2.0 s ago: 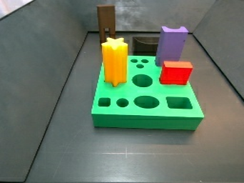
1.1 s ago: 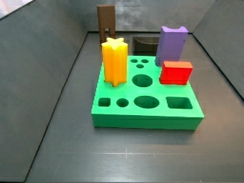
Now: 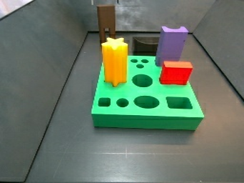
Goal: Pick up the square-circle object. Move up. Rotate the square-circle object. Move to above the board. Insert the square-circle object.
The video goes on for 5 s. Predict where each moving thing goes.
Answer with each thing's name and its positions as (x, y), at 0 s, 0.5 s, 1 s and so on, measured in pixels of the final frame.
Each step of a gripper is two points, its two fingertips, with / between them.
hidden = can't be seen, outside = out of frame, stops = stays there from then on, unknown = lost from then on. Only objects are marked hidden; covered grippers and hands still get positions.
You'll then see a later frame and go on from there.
brown two-legged square-circle peg: (107, 25) (107, 25) (107, 25) (107, 25) (107, 25) (105, 24) (105, 14) (107, 6) (107, 3) (106, 1) (106, 0)
gripper: (118, 4)/(95, 5) (118, 10)/(96, 12) (118, 18)/(97, 19) (114, 20)/(104, 21) (112, 20)/(103, 20) (111, 20)/(101, 21) (110, 7)/(100, 7) outside outside stops

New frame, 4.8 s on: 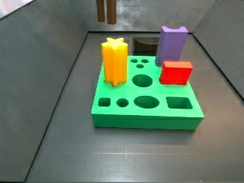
brown two-legged square-circle peg: (106, 0) (106, 0) (106, 0) (105, 0) (105, 0) (105, 0) (105, 0) (105, 0) (106, 3) (105, 9) (106, 20)
gripper: outside outside outside outside outside outside outside outside outside outside (101, 15)/(112, 15)

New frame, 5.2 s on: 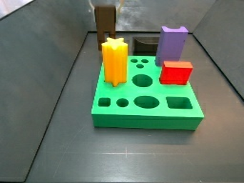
brown two-legged square-circle peg: (106, 28) (107, 32) stops
gripper: (101, 22)/(113, 22) (96, 23)/(121, 23) (93, 3)/(120, 2) (93, 2)/outside (94, 3)/outside (97, 4)/outside (102, 4)/outside (106, 4)/outside (112, 4)/outside (115, 3)/outside (118, 2)/outside

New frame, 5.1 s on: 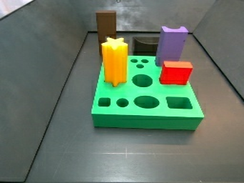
brown two-legged square-circle peg: (107, 32) (107, 32) (107, 32) (106, 30) (106, 16) (107, 3) (107, 0) hidden (107, 0) (110, 0) (112, 0)
gripper: (119, 2)/outside (119, 1)/(93, 1) (119, 15)/(93, 14) (113, 26)/(102, 26) (113, 8)/(102, 8) outside outside outside outside outside outside

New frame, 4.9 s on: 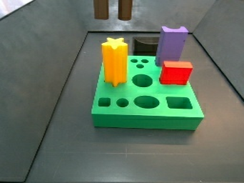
brown two-legged square-circle peg: (112, 0) (110, 6) (110, 33) (107, 59) (110, 63) (112, 67) (112, 68) (111, 67) (107, 68) stops
gripper: outside outside (124, 22)/(100, 21) (120, 53)/(98, 52) (125, 59)/(104, 58) (125, 61)/(104, 60) (124, 62)/(103, 60) (124, 61)/(103, 60) (120, 64)/(99, 62) (121, 63)/(100, 62) (122, 63)/(101, 61)

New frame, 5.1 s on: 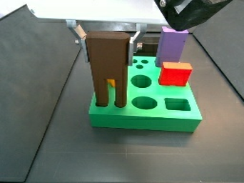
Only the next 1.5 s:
brown two-legged square-circle peg: (109, 68) (111, 71) (112, 75) (113, 78)
green board with shaped holes: (144, 93) (146, 94) (147, 94) (149, 95)
gripper: (122, 62)/(101, 61) (125, 62)/(104, 61) (126, 62)/(105, 61) (125, 75)/(104, 75)

